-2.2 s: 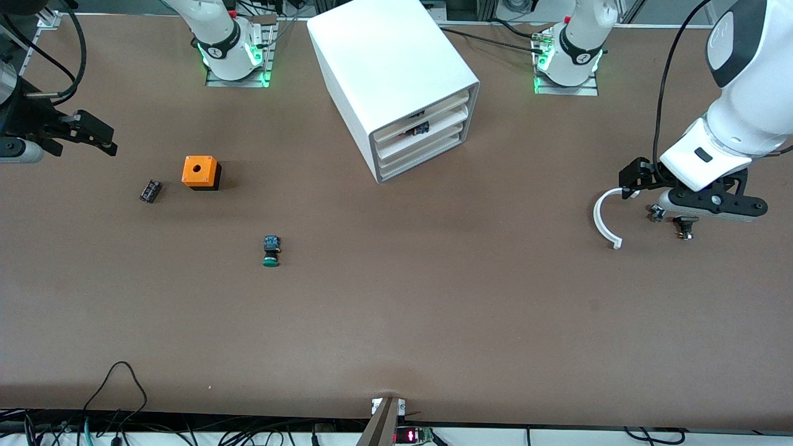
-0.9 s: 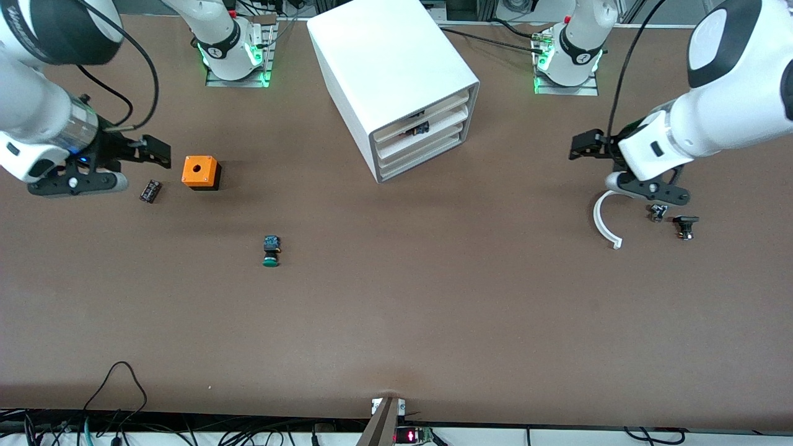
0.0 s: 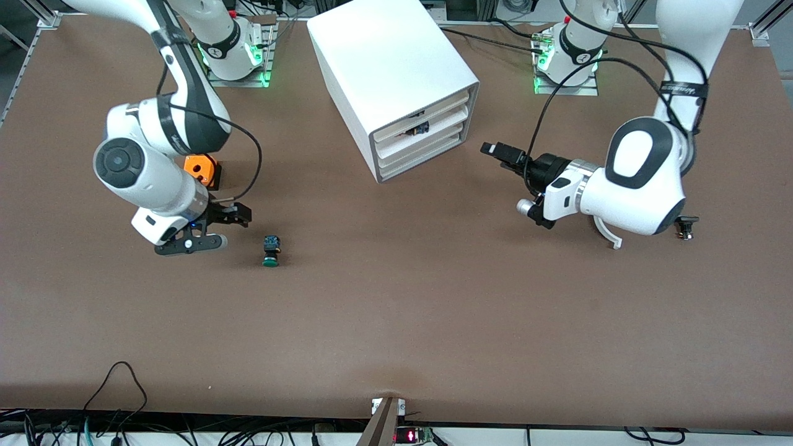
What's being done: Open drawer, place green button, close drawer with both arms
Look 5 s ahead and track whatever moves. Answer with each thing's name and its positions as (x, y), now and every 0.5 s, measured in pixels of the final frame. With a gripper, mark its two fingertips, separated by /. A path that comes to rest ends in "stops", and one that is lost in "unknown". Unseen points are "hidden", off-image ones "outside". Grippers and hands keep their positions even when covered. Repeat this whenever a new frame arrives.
green push button: (271, 250) (271, 250) (271, 250) (271, 250) (271, 250) (271, 255) (273, 262) (289, 257) (333, 234) (377, 210) (409, 193)
white drawer: (410, 135) (410, 135) (410, 135) (410, 135) (410, 135) (410, 135) (410, 135) (415, 142) (428, 162) (432, 168) (432, 168)
robot's left gripper: (482, 148)/(500, 162) (469, 149)/(474, 166) (456, 134)/(460, 149) (456, 138)/(459, 154) (439, 136)/(440, 147) (437, 134)/(437, 143) (436, 138)/(436, 141) (442, 153)/(443, 156) (457, 179)/(457, 182) (461, 183)/(461, 189) (502, 186)/(506, 202)
robot's right gripper: (206, 229)/(244, 224) (236, 246)/(270, 241) (249, 249)/(280, 245) (255, 247)/(285, 244) (264, 248)/(278, 247) (264, 251)/(278, 250) (267, 255)/(282, 257) (286, 246)/(301, 251) (332, 221)/(347, 229) (384, 198)/(397, 209) (416, 183)/(425, 195)

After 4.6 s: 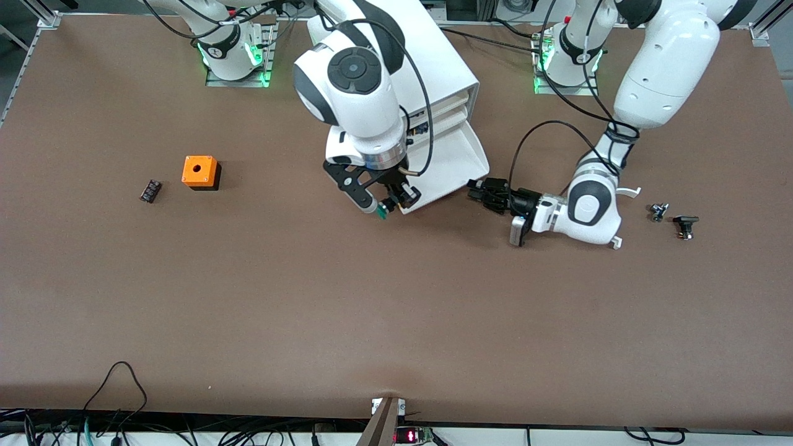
green push button: (388, 204) (416, 189) (434, 184) (441, 181) stops
robot's left gripper: (467, 184)/(468, 192) (507, 185)/(514, 200) (534, 182)/(555, 194) (548, 185)/(580, 196) (585, 215)/(625, 225) (584, 239)/(623, 248) (562, 237)/(600, 238) (534, 225)/(567, 215) (474, 218)/(506, 210) (467, 220)/(499, 212) (464, 220)/(495, 213)
robot's right gripper: (394, 193)/(405, 205) (423, 180)/(432, 193) (438, 176)/(445, 188) (444, 174)/(450, 186) (447, 174)/(453, 186) (444, 167)/(456, 190) (441, 169)/(454, 197) (422, 174)/(437, 205) (353, 184)/(379, 214) (336, 182)/(365, 211) (299, 193)/(331, 219)

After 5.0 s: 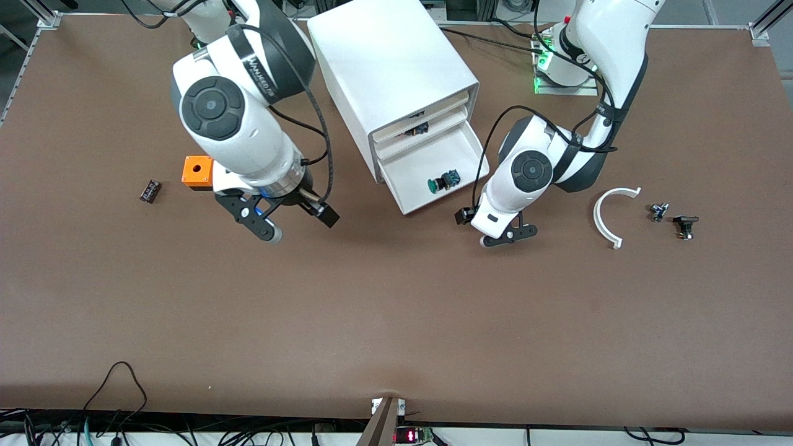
green push button: (444, 181) (444, 181) (444, 181) (439, 175) (429, 155) (423, 145) stops
white drawer: (432, 168) (432, 168) (432, 168) (429, 163) (416, 144) (410, 135) stops
robot's left gripper: (464, 220)/(495, 213) (452, 218)/(483, 210) (445, 214)/(476, 206) (429, 201)/(459, 193) (418, 181)/(448, 174) (413, 166)/(444, 159) (413, 162)/(443, 155) (423, 182)/(456, 174) (472, 205)/(511, 201) (524, 207)/(566, 208) (592, 201)/(635, 211)
robot's right gripper: (297, 194)/(328, 220) (271, 199)/(306, 222) (221, 200)/(260, 218) (177, 183)/(217, 197) (139, 163)/(181, 172) (118, 147)/(161, 156) (107, 131)/(151, 136) (102, 133)/(148, 135) (85, 152)/(134, 154) (85, 151)/(135, 153) (77, 144)/(128, 146)

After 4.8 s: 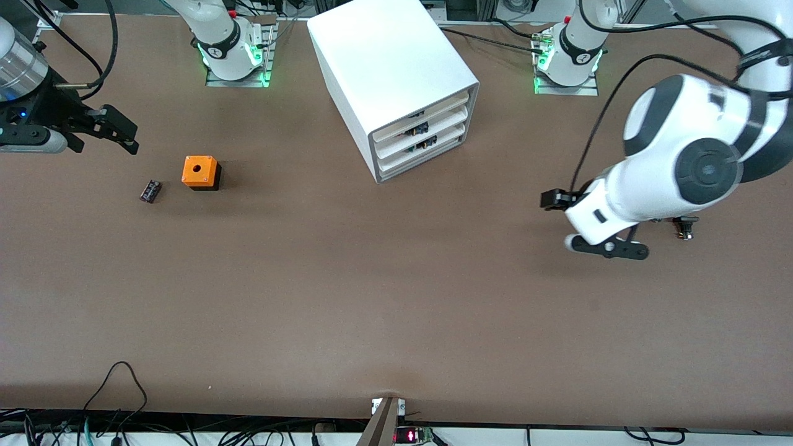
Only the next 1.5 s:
robot's left gripper: (548, 205)/(591, 211) (627, 190)/(674, 198) (630, 178)/(679, 181) (627, 177)/(675, 179)

